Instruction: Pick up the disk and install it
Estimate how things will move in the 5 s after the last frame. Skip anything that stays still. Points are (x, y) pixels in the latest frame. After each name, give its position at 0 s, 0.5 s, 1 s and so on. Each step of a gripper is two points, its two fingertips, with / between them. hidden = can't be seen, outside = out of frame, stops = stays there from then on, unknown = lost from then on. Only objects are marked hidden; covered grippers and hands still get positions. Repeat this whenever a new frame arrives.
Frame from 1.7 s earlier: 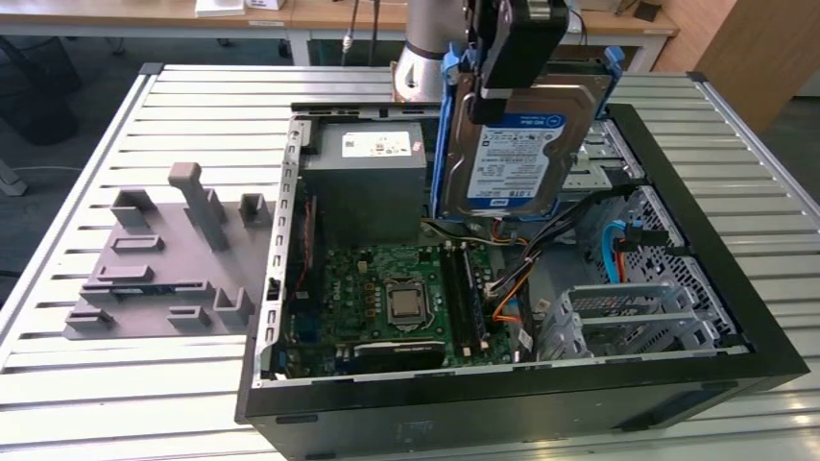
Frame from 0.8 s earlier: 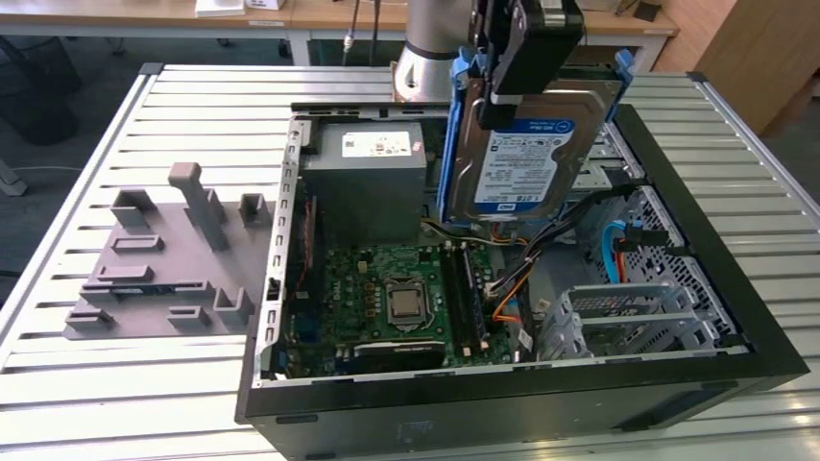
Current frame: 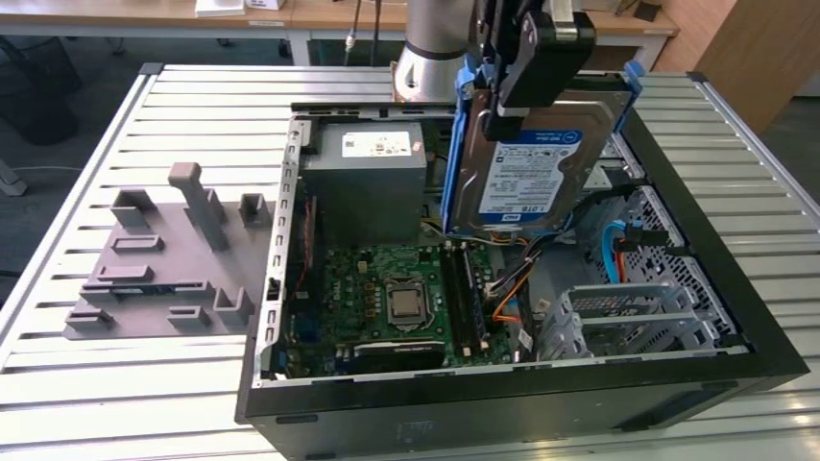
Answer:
hard drive in blue caddy: (530, 161) (533, 166) (535, 172) (537, 177) (539, 183) (542, 193) (544, 201) (545, 205) (547, 209) (550, 214) (553, 218)
gripper: (494, 111)/(501, 136) (495, 116)/(503, 141) (496, 121)/(503, 147) (497, 127)/(505, 153) (498, 132)/(506, 158) (500, 141)/(508, 168) (504, 153)/(512, 181) (504, 155)/(513, 183) (505, 157)/(514, 186) (507, 163)/(515, 193) (510, 167)/(519, 197)

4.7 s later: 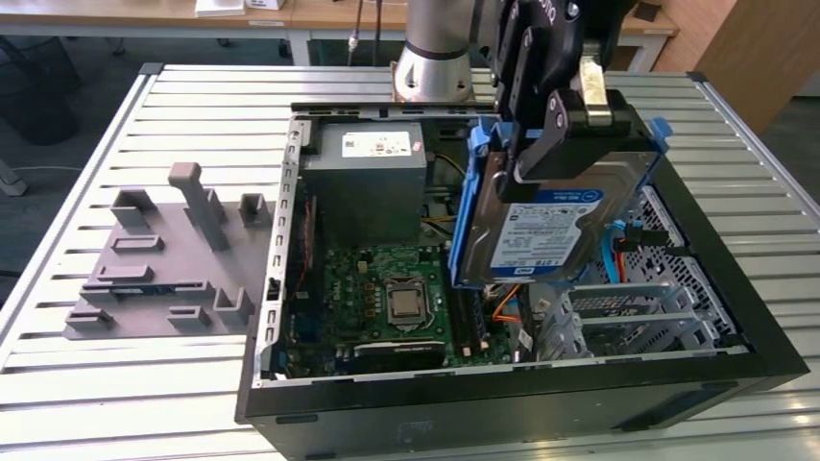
hard drive in blue caddy: (551, 216) (555, 220) (560, 221) (565, 222) (570, 223) (576, 225) (581, 228) (586, 231) (591, 234) (596, 236) (600, 237)
gripper: (508, 165)/(517, 195) (512, 168)/(521, 198) (518, 169)/(527, 199) (523, 170)/(533, 200) (529, 171)/(539, 201) (534, 173)/(545, 202) (539, 176)/(550, 206) (545, 180)/(556, 210) (551, 184)/(563, 214) (560, 187)/(572, 217) (566, 188)/(578, 218)

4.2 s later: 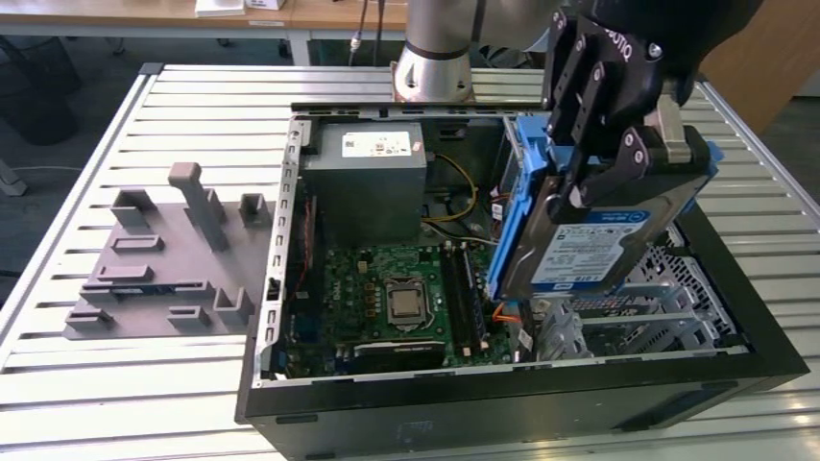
hard drive in blue caddy: (593, 236) (597, 236) (602, 237) (606, 237) (610, 238) (616, 238) (623, 238) (629, 238) (636, 238) (642, 238) (648, 238)
gripper: (555, 185)/(566, 215) (563, 187)/(575, 218) (566, 188)/(579, 218) (567, 188)/(579, 218) (573, 188)/(586, 219) (582, 189)/(595, 219) (590, 189)/(604, 219) (597, 189)/(611, 219) (603, 189)/(617, 219) (609, 189)/(624, 219) (615, 189)/(630, 219)

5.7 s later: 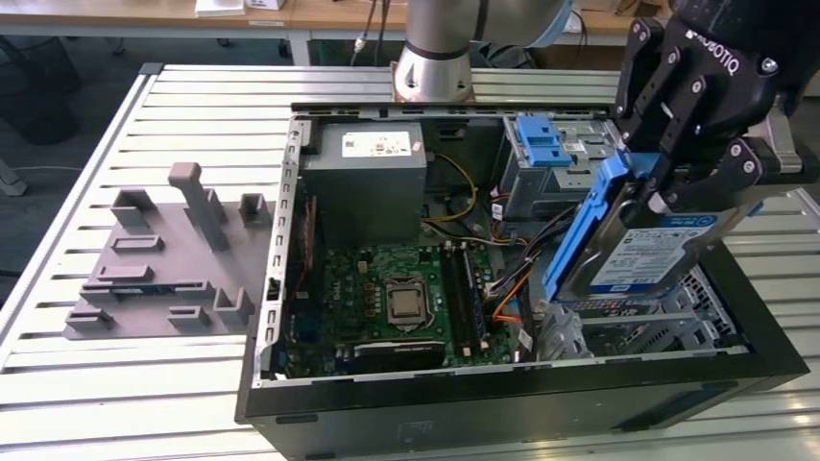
hard drive in blue caddy: (655, 238) (660, 238) (666, 239) (672, 239) (678, 239) (681, 240) (683, 241) (683, 243) (682, 245) stops
gripper: (623, 189)/(638, 219) (629, 190)/(645, 220) (635, 190)/(651, 220) (641, 191)/(657, 221) (648, 192)/(664, 221) (651, 192)/(668, 222) (653, 193)/(670, 223) (654, 195)/(671, 224) (655, 197)/(672, 227) stops

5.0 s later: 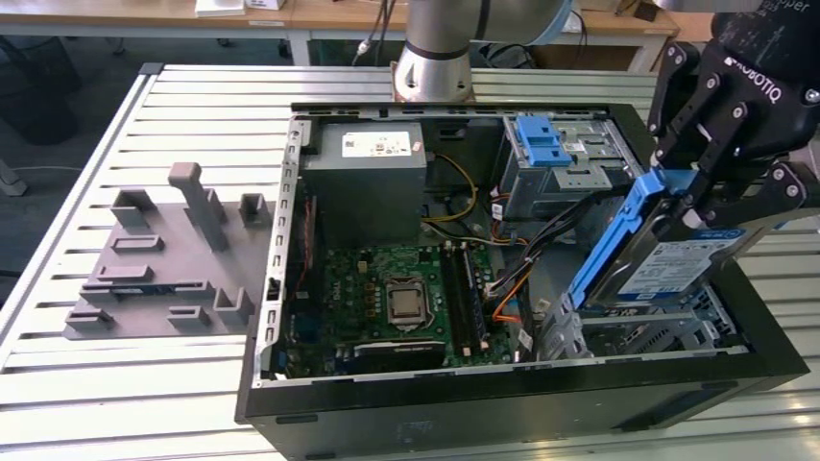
hard drive in blue caddy: (682, 250) (680, 251) (679, 254) (678, 256) (676, 258) (675, 259) (672, 261) (670, 263) (668, 265) (665, 267) (662, 269)
gripper: (653, 203)/(670, 232) (652, 205)/(669, 234) (652, 206)/(669, 236) (651, 208)/(668, 238) (650, 210)/(667, 240) (649, 212)/(665, 242) (647, 214)/(664, 244) (646, 217)/(662, 246) (644, 219)/(660, 248) (642, 222)/(658, 251) (640, 225)/(656, 254)

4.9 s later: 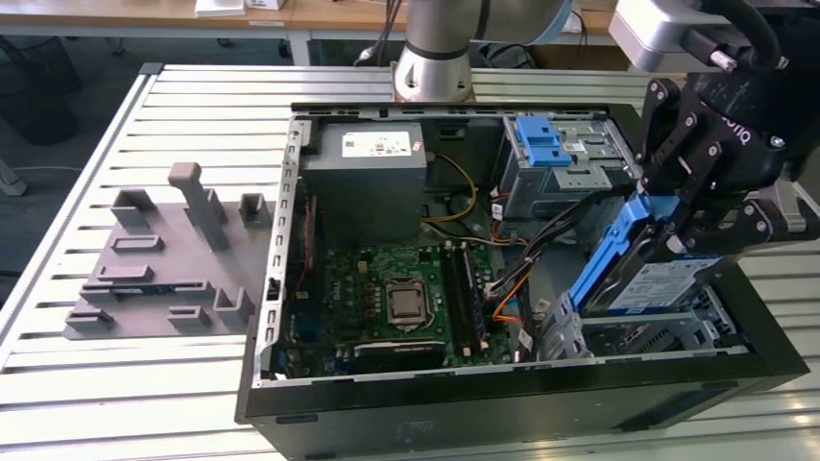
hard drive in blue caddy: (662, 269) (660, 272) (657, 275) (655, 277) (653, 280) (651, 283) (648, 285) (646, 288) stops
gripper: (641, 225)/(656, 254) (639, 227)/(654, 256) (637, 231)/(652, 260) (634, 234)/(649, 263) (633, 237)/(647, 265) (631, 240)/(645, 268) (628, 243)/(642, 271) (626, 246)/(640, 274) (624, 249)/(638, 277) stops

